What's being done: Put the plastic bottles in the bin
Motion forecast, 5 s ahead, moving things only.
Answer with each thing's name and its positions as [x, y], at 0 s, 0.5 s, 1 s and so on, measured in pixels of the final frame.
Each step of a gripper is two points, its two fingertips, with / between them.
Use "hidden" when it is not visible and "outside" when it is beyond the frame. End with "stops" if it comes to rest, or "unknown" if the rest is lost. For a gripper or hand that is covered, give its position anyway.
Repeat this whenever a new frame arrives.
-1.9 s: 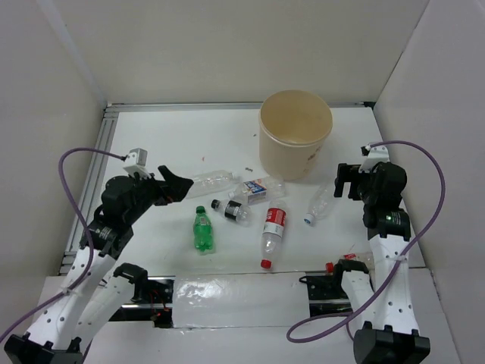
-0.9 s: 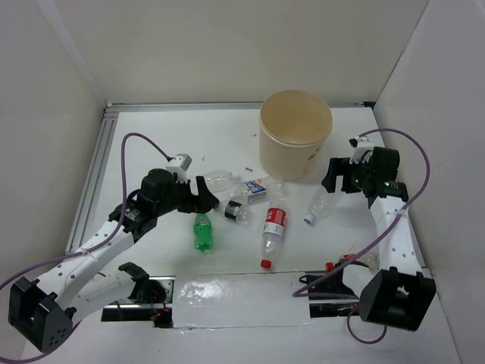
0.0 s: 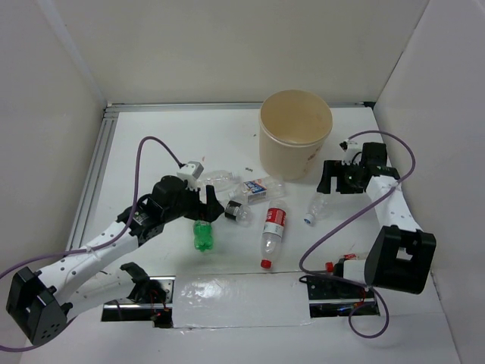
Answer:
clear bottle with blue-white cap: [319, 203] [322, 204] [340, 190] [369, 163] [384, 111] [330, 95] [296, 123] hidden hidden hidden hidden
robot's left gripper: [202, 203]/[224, 209] [203, 204]/[225, 210] [206, 202]/[227, 208] [217, 207]/[237, 214] [220, 201]/[239, 208] [213, 194]/[233, 197] [208, 201]/[228, 197] [205, 206]/[222, 192] [200, 193]/[215, 171] [195, 199]/[206, 176] [197, 194]/[203, 172]
robot's right gripper: [318, 189]/[339, 189] [316, 192]/[337, 198] [324, 192]/[340, 198] [362, 153]/[380, 157] [379, 96]/[400, 98] [319, 85]/[335, 83] [289, 99]/[310, 93] [329, 89]/[355, 84] [352, 152]/[375, 152] [338, 180]/[358, 179] [337, 182]/[356, 179]

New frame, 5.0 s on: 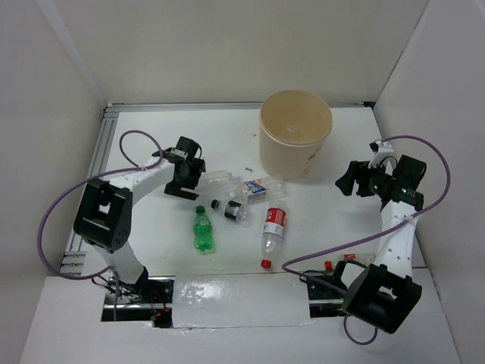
clear unlabelled bottle with white cap: [210, 183] [208, 183] [226, 142] [258, 98] hidden hidden hidden hidden hidden hidden hidden
robot's left gripper: [197, 195]/[203, 172] [199, 188]/[202, 178] [207, 138]/[218, 128] [248, 85]/[260, 77] [269, 99]/[292, 94] [247, 113]/[271, 119] [261, 221]/[272, 241] [294, 226]/[300, 237] [309, 251]/[312, 267] [319, 250]/[323, 265] [305, 253]/[305, 271]
robot's right gripper: [336, 182]/[356, 180] [335, 183]/[354, 180] [335, 187]/[351, 182] [335, 191]/[352, 184] [334, 202]/[352, 188] [345, 211]/[360, 191] [351, 212]/[367, 201] [352, 205]/[368, 197] stops

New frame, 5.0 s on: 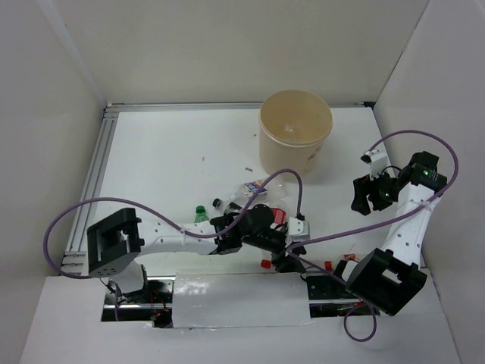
small red-label bottle: [352, 262] [352, 262] [352, 262] [352, 262] [352, 262] [352, 262] [353, 262] [345, 258] [336, 233] [311, 180] [302, 121]
robot's left gripper: [305, 252]/[306, 270] [314, 238]/[317, 247] [318, 248]/[322, 263] [320, 256]/[324, 271] [326, 255]/[331, 271] [326, 253]/[332, 268] [331, 258]/[334, 268] [320, 257]/[324, 267] [311, 231]/[318, 240] [281, 180]/[290, 188] [273, 128]/[285, 133]
robot's right gripper: [352, 207]/[368, 199] [352, 209]/[368, 200] [352, 211]/[368, 202] [351, 211]/[367, 203] [352, 212]/[367, 203] [352, 212]/[367, 204] [352, 212]/[367, 204] [351, 211]/[366, 203] [346, 203]/[364, 196] [343, 197]/[360, 189] [341, 196]/[359, 187]

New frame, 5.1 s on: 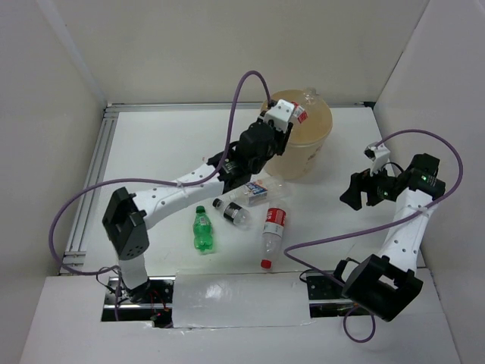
small red-label bottle: [300, 112] [293, 118] [287, 131] [286, 134] [286, 134] [286, 134] hidden hidden [287, 129] stops
large red-label bottle: [273, 233] [273, 233] [273, 233] [272, 234] [269, 235] [267, 201] [268, 108] [281, 115] [274, 126] stops
green bottle: [202, 231] [202, 231] [202, 231] [202, 231] [202, 231] [202, 231] [202, 231] [202, 231] [216, 206] [252, 140] [288, 106]
robot's left gripper: [275, 125]/[286, 130] [261, 118]/[287, 129] [202, 192]/[228, 193] [187, 227]/[213, 220] [185, 232]/[209, 224] [188, 232]/[212, 224] [185, 232]/[210, 224] [188, 230]/[212, 224] [197, 231]/[212, 229] [235, 154]/[252, 154] [282, 104]/[303, 105]
robot's right gripper: [341, 197]/[358, 188] [309, 198]/[323, 185] [274, 201]/[291, 193] [270, 220]/[291, 220] [264, 231]/[280, 232] [245, 212]/[253, 204] [260, 100]/[273, 89] [283, 90]/[307, 79] [300, 130]/[314, 115] [299, 190]/[306, 180] [298, 201]/[312, 181]

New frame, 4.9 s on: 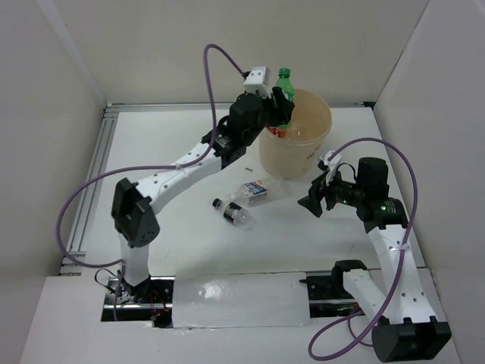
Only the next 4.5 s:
green bottle: [283, 99] [305, 135] [305, 136] [305, 136] [305, 136] hidden [305, 136] stops
blue-orange-label bottle: [259, 190] [259, 190] [259, 190] [259, 190] [239, 183] [241, 120] [290, 113] [294, 126] stops
small black-label bottle: [232, 212] [232, 212] [232, 212] [232, 212] [222, 228] [206, 237] [200, 237] hidden [274, 118] [305, 120]
robot's left gripper: [277, 104]/[293, 104] [272, 111]/[297, 113] [190, 197]/[213, 195] [179, 217]/[200, 212] [181, 220]/[201, 214] [186, 236]/[207, 227] [191, 244]/[213, 235] [210, 234]/[225, 232] [270, 123]/[287, 125] [289, 111]/[314, 112]
robot's right gripper: [298, 200]/[311, 182] [297, 210]/[305, 184] [270, 209]/[262, 184] [259, 203]/[251, 180] [243, 198]/[238, 183] [223, 129]/[229, 111] [276, 112]/[294, 93] [314, 112]/[323, 103] [333, 159]/[350, 148] [326, 179]/[348, 166]

